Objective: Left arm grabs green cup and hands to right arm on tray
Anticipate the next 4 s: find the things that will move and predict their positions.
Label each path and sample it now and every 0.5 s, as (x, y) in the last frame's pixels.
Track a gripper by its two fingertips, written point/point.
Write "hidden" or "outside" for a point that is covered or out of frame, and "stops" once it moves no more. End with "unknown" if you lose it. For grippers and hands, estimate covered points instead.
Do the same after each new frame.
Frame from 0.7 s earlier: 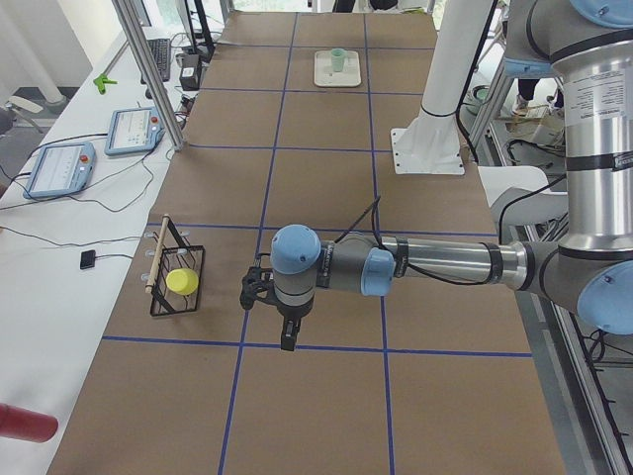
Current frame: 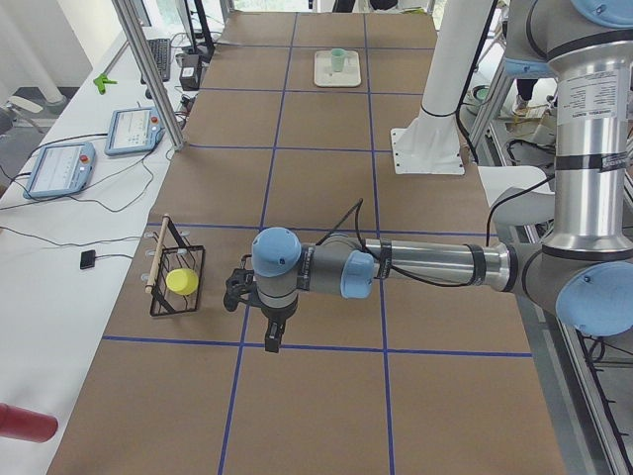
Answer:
robot's left gripper: (277, 345)/(286, 310) (272, 337)/(281, 302) (266, 334)/(277, 299) stops

